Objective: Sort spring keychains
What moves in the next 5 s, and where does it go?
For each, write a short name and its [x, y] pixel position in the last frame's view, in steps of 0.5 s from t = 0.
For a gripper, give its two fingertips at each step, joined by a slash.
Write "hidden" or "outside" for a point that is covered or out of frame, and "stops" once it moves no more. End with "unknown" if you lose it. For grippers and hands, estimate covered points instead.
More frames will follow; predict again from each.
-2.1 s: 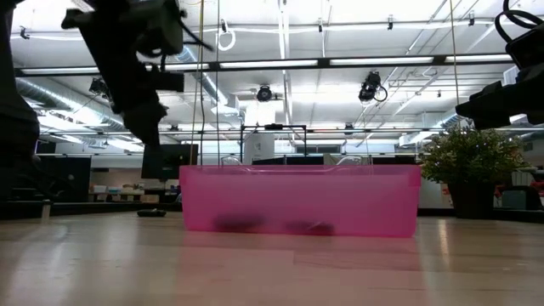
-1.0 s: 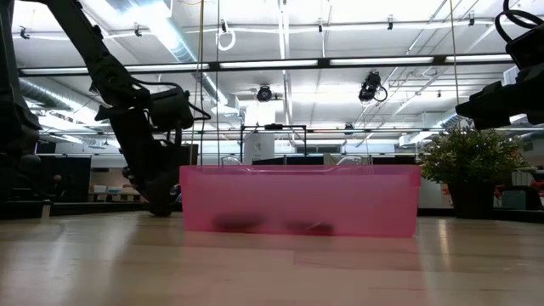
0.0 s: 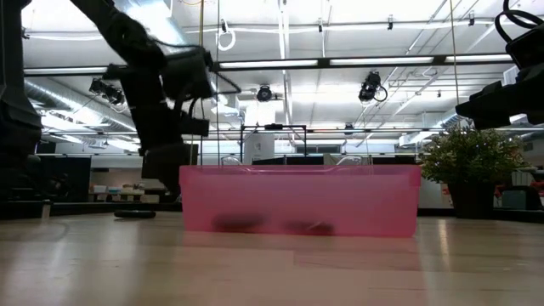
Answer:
black spring keychain: [135, 214] [141, 214] [146, 214] [148, 214] [170, 193] [206, 131] [224, 144] [229, 208] [230, 221] stops
robot's left gripper: [176, 195]/[176, 195] [176, 169]/[176, 170] [139, 194]/[142, 203] [143, 220]/[144, 222] [184, 185]/[184, 185] [218, 125]/[218, 126] [246, 75]/[247, 74] [250, 82]/[250, 81] stops

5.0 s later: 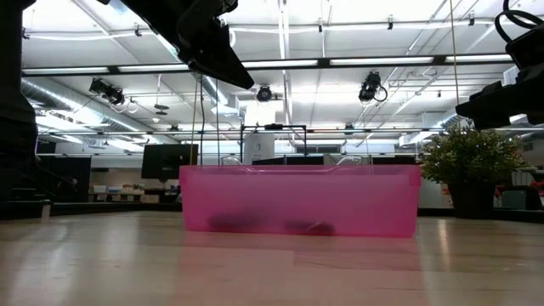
robot's left gripper: [251, 84]/[252, 83] [251, 84]/[252, 83] [251, 84]/[252, 83] [251, 84]/[252, 83] [251, 84]/[252, 83] [251, 84]/[252, 83] [251, 84]/[252, 83] [251, 84]/[252, 82] [255, 78]/[257, 77] [259, 72]/[261, 70] [259, 72]/[261, 70]

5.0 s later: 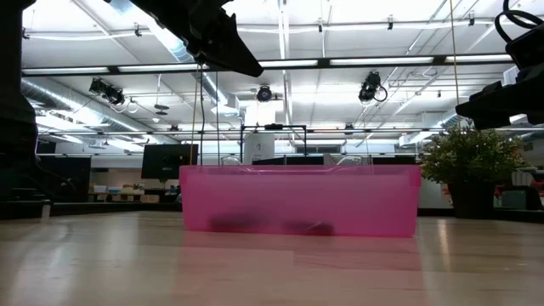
robot's left gripper: [259, 72]/[261, 70] [260, 71]/[262, 70] [269, 57]/[271, 55] [272, 80]/[274, 80] [272, 81]/[275, 80] [274, 80]/[276, 79] [278, 72]/[281, 71] [276, 70]/[279, 70] [282, 66]/[284, 65] outside [310, 45]/[312, 40]

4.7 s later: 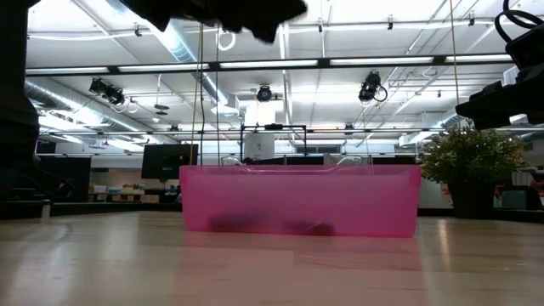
robot's left gripper: [304, 2]/outside [312, 41]/[313, 35] outside [233, 37]/[229, 32] [192, 37]/[187, 32] [182, 18]/[178, 12] outside outside outside outside [145, 9]/[142, 4]

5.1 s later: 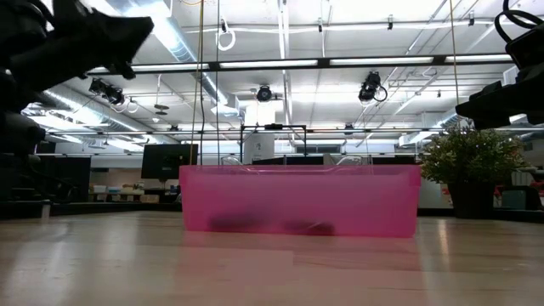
robot's left gripper: [154, 22]/[151, 17] [172, 95]/[171, 93] [169, 103]/[167, 101] [169, 110]/[166, 108] [169, 109]/[166, 108] [169, 109]/[166, 107] [149, 86]/[143, 83] [145, 84]/[138, 81] [146, 80]/[139, 77] stops

